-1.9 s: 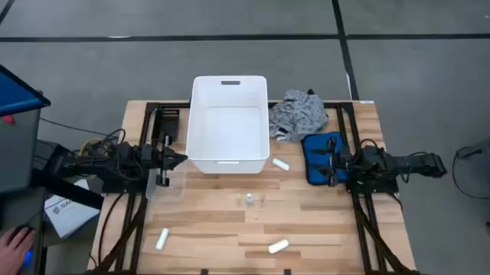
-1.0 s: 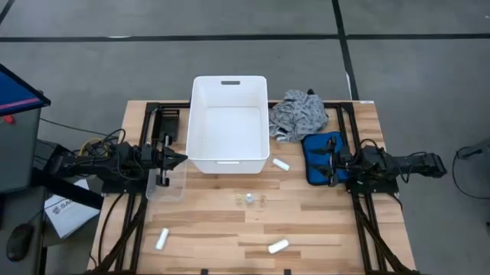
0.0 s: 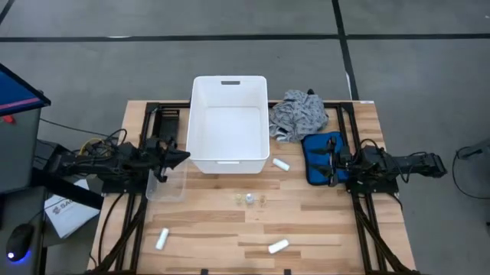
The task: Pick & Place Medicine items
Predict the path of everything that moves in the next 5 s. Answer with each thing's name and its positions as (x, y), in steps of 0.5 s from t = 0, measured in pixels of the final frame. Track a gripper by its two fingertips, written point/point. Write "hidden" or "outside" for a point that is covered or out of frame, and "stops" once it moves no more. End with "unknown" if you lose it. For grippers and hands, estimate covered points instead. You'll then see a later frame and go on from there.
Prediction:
robot's left gripper: (191, 155)/(191, 155) (192, 156)/(192, 156) (186, 154)/(186, 154) (153, 144)/(153, 144) (102, 119)/(102, 119) (118, 125)/(118, 125) (116, 124)/(115, 125) (110, 116)/(108, 122) (138, 73)/(142, 94) (137, 58)/(146, 76) (130, 57)/(138, 75)
robot's right gripper: (308, 163)/(308, 151) (308, 163)/(308, 151) (309, 163)/(309, 151) (344, 142)/(336, 132) (368, 121)/(357, 114) (394, 115)/(382, 106) (407, 107)/(395, 98) (411, 99)/(399, 87) (343, 98)/(352, 91) (315, 104)/(326, 97) (298, 111)/(306, 107)

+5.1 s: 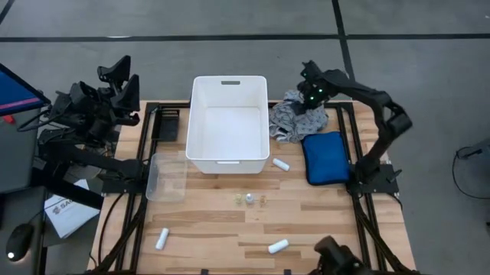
grey patterned cloth: (297, 116) (298, 116) (297, 91) (271, 84) (227, 100) (229, 115) (231, 124) (233, 132) stops
robot's left gripper: (130, 57)/(138, 75) (130, 56)/(139, 75) (130, 56)/(139, 75) (134, 58)/(144, 77) (137, 60)/(147, 79) (149, 66)/(157, 85) (155, 67)/(163, 87) (156, 70)/(164, 89) (157, 70)/(166, 90) (156, 71)/(164, 91) (149, 69)/(157, 89)
robot's right gripper: (296, 114)/(304, 110) (299, 113)/(300, 112) (311, 90)/(311, 90) (285, 86)/(285, 86) (236, 96)/(236, 96) (235, 110)/(235, 110) (237, 113)/(238, 113) (235, 118)/(239, 111) (263, 128)/(266, 120) (304, 146)/(309, 138) (304, 174)/(312, 168)

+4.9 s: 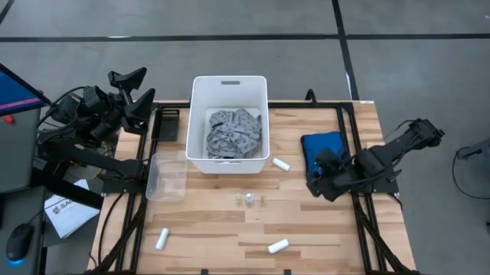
white bandage roll: (281, 164) (281, 164) (281, 164) (281, 163) (280, 162) (280, 161) (279, 163) (278, 166) (276, 171) (284, 168) (284, 149)
robot's left gripper: (148, 69)/(156, 89) (150, 69)/(159, 89) (158, 71)/(168, 90) (159, 71)/(168, 90) (159, 71)/(168, 89) (159, 71)/(168, 90) (159, 71)/(168, 90) (160, 71)/(169, 90) (160, 71)/(169, 90) (172, 82)/(178, 102) (238, 109)/(245, 131)
robot's right gripper: (309, 173)/(317, 166) (289, 175)/(296, 170) (287, 168)/(292, 162) (283, 176)/(287, 169) (280, 171)/(285, 164) (279, 166)/(285, 160) (283, 165)/(286, 163) (284, 166)/(285, 165) (282, 172)/(283, 172) (287, 173)/(287, 173) (289, 153)/(289, 153)

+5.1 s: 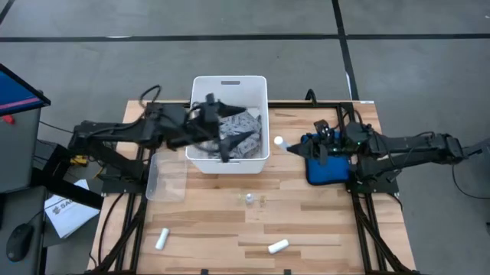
white bandage roll: (283, 144) (274, 136) (264, 127) (263, 125) (263, 125) (263, 125) (263, 124) (262, 122) (252, 109) (215, 94) (183, 124)
robot's left gripper: (247, 108)/(254, 129) (258, 115)/(263, 138) (257, 113)/(263, 136) (258, 114)/(262, 133) (258, 115)/(262, 128) (259, 118)/(261, 126) (260, 119)/(261, 125) (259, 118)/(261, 124) (257, 107)/(259, 113) (211, 86)/(214, 90) (181, 122)/(185, 125)
robot's right gripper: (286, 149)/(286, 149) (273, 135)/(273, 135) (266, 131)/(266, 131) (267, 129)/(267, 128) (267, 129)/(267, 128) (267, 129)/(267, 128) (267, 129)/(267, 128) (267, 131)/(266, 129) (266, 139)/(265, 133) (266, 142)/(265, 136) (266, 143)/(265, 138)

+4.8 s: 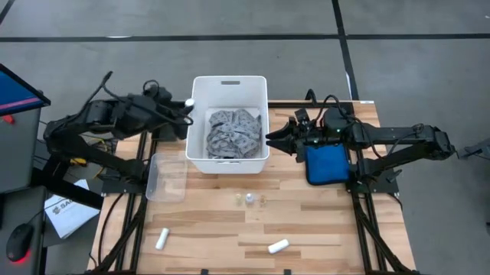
white bandage roll: (188, 106) (174, 151) hidden hidden hidden hidden (174, 195) stops
robot's left gripper: (189, 104)/(192, 107) (174, 151)/(176, 154) (163, 192)/(164, 197) (160, 190)/(161, 194) (163, 188)/(165, 194) (160, 188)/(162, 199) (159, 220)/(165, 227) (158, 243)/(167, 248) (158, 239)/(167, 244) stops
robot's right gripper: (266, 143)/(265, 137) (266, 144)/(266, 138) (266, 147)/(266, 143) (266, 147)/(266, 143) (266, 147)/(266, 143) (266, 147)/(266, 143) (267, 147)/(266, 143) (276, 140)/(274, 135) (285, 133)/(283, 128) stops

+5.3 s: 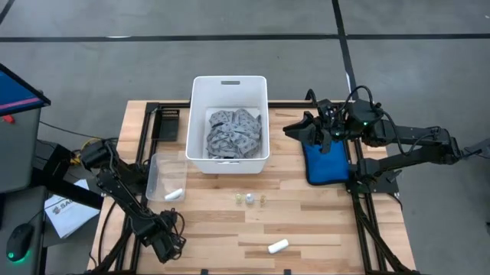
white bandage roll: hidden (179, 230) (183, 196) hidden hidden (177, 179) stops
robot's left gripper: (162, 240)/(168, 243) (180, 232)/(183, 234) (185, 196)/(189, 197) (163, 180)/(167, 182) (160, 177)/(167, 181) (179, 190)/(181, 197) (191, 198)/(189, 208) (191, 197)/(187, 209) (188, 201)/(183, 212) stops
robot's right gripper: (285, 133)/(283, 130) (285, 133)/(283, 129) (285, 134)/(283, 130) (285, 131)/(283, 127) (284, 127)/(283, 124) (284, 128)/(283, 125) (306, 202)/(304, 198) (302, 247)/(297, 237) (285, 254)/(281, 241) (283, 254)/(279, 243) (283, 249)/(281, 245)

